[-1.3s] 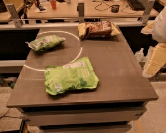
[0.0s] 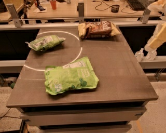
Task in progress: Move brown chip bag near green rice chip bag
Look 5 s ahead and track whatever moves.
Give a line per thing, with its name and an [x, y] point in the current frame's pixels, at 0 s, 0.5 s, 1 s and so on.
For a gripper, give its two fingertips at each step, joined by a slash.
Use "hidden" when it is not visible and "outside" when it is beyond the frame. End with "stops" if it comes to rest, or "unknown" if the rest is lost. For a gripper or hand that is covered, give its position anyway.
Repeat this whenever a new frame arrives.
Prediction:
robot gripper with yellow fingers: [147, 48]/[149, 8] [133, 43]/[143, 6] [124, 36]/[138, 6] [121, 38]/[134, 12] [117, 40]/[130, 16] [113, 41]/[125, 18] [109, 41]/[119, 20] [104, 41]/[114, 22] [102, 40]/[110, 23] [104, 36]/[108, 25] [106, 34]/[109, 26]

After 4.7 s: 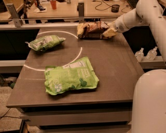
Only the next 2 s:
brown chip bag: [97, 30] [98, 31] [98, 36] [102, 43] [105, 50]
robot gripper with yellow fingers: [104, 34]/[108, 25] [106, 34]/[110, 27] [108, 37]/[112, 30] [112, 43]/[117, 35] [116, 50]/[120, 42]

